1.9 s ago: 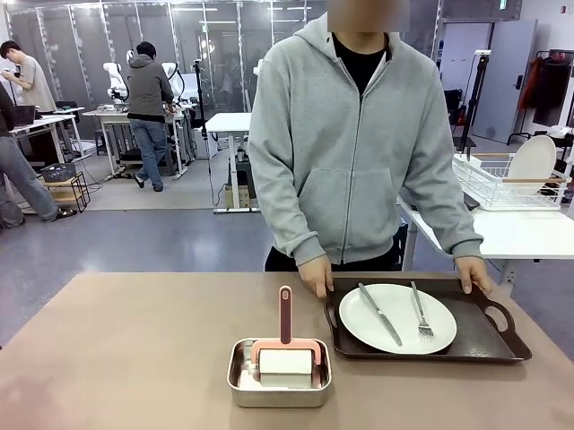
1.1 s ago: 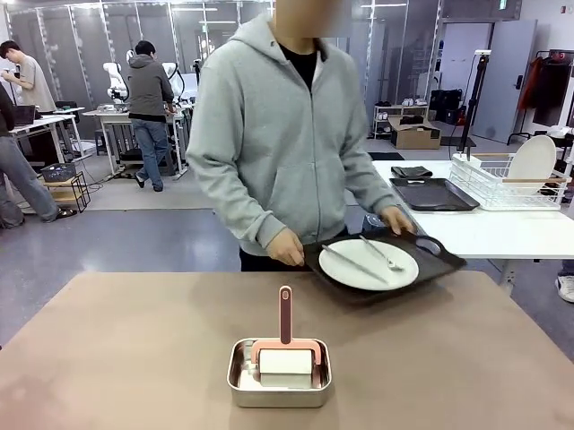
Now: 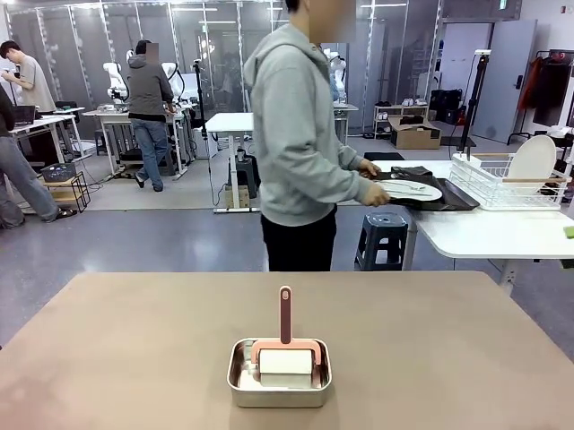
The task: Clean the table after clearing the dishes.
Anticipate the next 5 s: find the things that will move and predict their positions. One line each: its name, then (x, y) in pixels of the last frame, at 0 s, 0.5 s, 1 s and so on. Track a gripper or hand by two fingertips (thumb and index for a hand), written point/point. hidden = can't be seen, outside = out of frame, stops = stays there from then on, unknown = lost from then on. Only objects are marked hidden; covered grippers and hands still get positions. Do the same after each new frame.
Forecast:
dark tray with handles: (406, 191) (421, 192) (432, 193) stops
white plate: (405, 190) (421, 191) (432, 192) stops
metal knife: (404, 192) (421, 192) hidden hidden hidden hidden hidden hidden hidden hidden hidden
metal fork: (404, 185) (421, 187) hidden hidden (431, 189) stops
hand on the left: (388, 194)/(385, 202) (411, 196)/(407, 203) outside outside outside outside outside outside outside outside outside
hand on the right: (375, 175)/(380, 173) outside (387, 165)/(395, 165) outside outside outside outside outside outside outside outside
robot's right gripper: (560, 264)/(563, 233) (469, 244)/(468, 233) (384, 271)/(384, 287) (377, 284)/(377, 305) (377, 280)/(377, 301) (336, 285)/(338, 307) (309, 288)/(313, 307) (302, 285)/(306, 302) (292, 293)/(293, 309) (284, 303)/(285, 319) (284, 312)/(285, 324)

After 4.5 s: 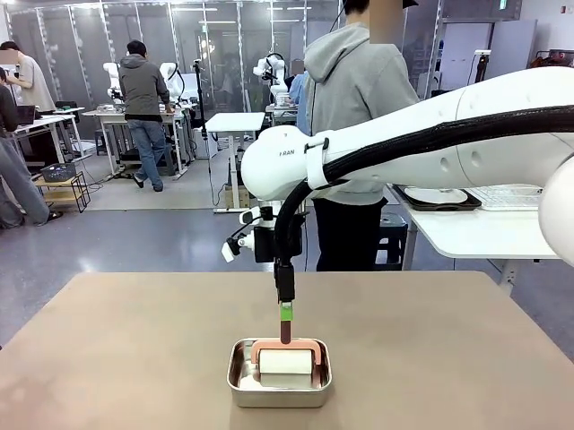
pink lint roller: (286, 341) (286, 341) (286, 341) (286, 336) (289, 319) (321, 280) (351, 281) (354, 286) (354, 294) (354, 302) (356, 310)
metal fork: (431, 189) (431, 189) hidden hidden hidden (468, 141) hidden hidden hidden hidden hidden
robot's right gripper: (284, 303)/(285, 319) (284, 312)/(285, 324) (285, 319)/(285, 322) (286, 318)/(286, 321) (287, 299)/(287, 303) (324, 247)/(320, 250) (371, 264)/(363, 263) (370, 267)/(362, 266) (377, 272)/(370, 269) (376, 283)/(369, 278) (376, 294)/(369, 289)

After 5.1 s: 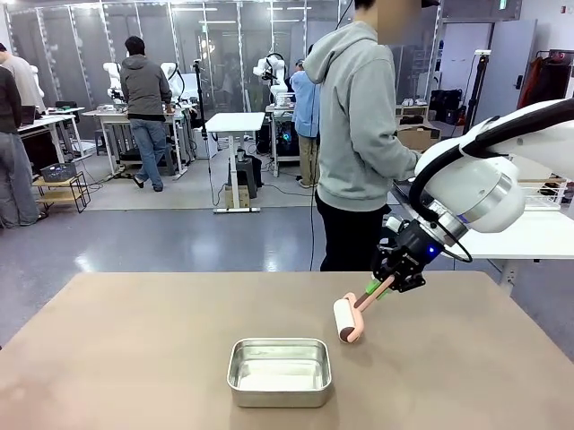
pink lint roller: (357, 312) (374, 314) (390, 317) (435, 317) (476, 315) (507, 312) (519, 299) (521, 297) (521, 297) (521, 297) (513, 286)
white plate: hidden hidden (434, 167) (479, 149) (511, 153) (520, 162) hidden (521, 166) stops
dark gray cloth: hidden hidden (437, 162) (420, 169) (409, 160) (396, 158) (393, 161) hidden (408, 170) stops
hand on the left: outside outside (430, 156)/(436, 165) (467, 142)/(472, 150) (511, 121)/(516, 132) outside outside (442, 195)/(438, 206) (369, 210)/(372, 218) (365, 217)/(371, 222) (371, 217)/(377, 221)
robot's right gripper: (376, 296)/(370, 291) (384, 303)/(377, 298) (412, 304)/(405, 299) (455, 303)/(448, 298) (494, 298)/(485, 294) (521, 295)/(510, 294) (528, 278)/(517, 279) (531, 272)/(520, 273) stops

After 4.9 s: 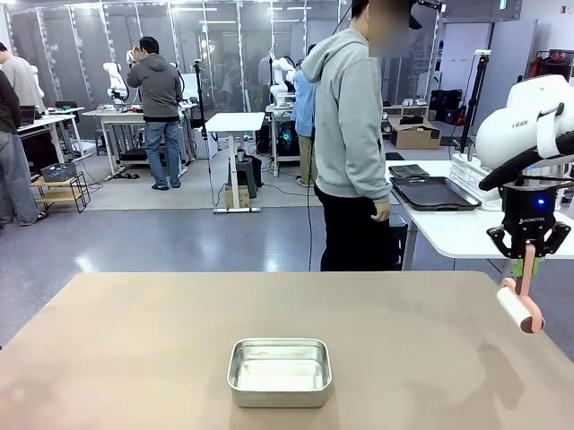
pink lint roller: (521, 297) (483, 246) (373, 235) (318, 287) (285, 316) (284, 314) (280, 323) (274, 335) (277, 340) stops
hand on the left: (372, 217)/(378, 221) (365, 216)/(371, 220) (341, 228)/(357, 235) (300, 242)/(304, 249) (277, 249)/(273, 256) (278, 250)/(274, 257) (247, 260)/(242, 267) (193, 268)/(187, 275) (205, 269)/(200, 277) (213, 270)/(208, 277) (219, 269)/(214, 277)
hand on the right: outside outside outside outside (371, 243)/(377, 246) (373, 260)/(379, 265) (348, 269)/(354, 275) (296, 270)/(302, 277) (307, 270)/(313, 277) (317, 270)/(323, 277) (323, 270)/(329, 277)
robot's right gripper: (531, 272)/(520, 273) (491, 224)/(482, 227) (386, 212)/(380, 216) (296, 258)/(293, 264) (289, 294)/(287, 300) (288, 287)/(286, 293) (280, 296)/(279, 303) (275, 311)/(273, 317) (276, 319)/(275, 324) (276, 318)/(275, 325) (273, 296)/(269, 319)

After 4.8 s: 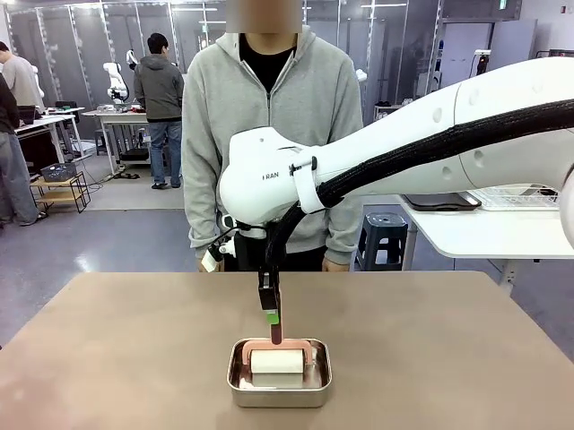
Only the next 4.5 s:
robot's right gripper: (275, 304)/(272, 325) (275, 279)/(271, 303) (279, 273)/(275, 298) (279, 273)/(275, 297) (279, 273)/(275, 297) (282, 250)/(269, 263) (326, 210)/(313, 187) (404, 187)/(412, 146) (534, 214)/(557, 170) outside

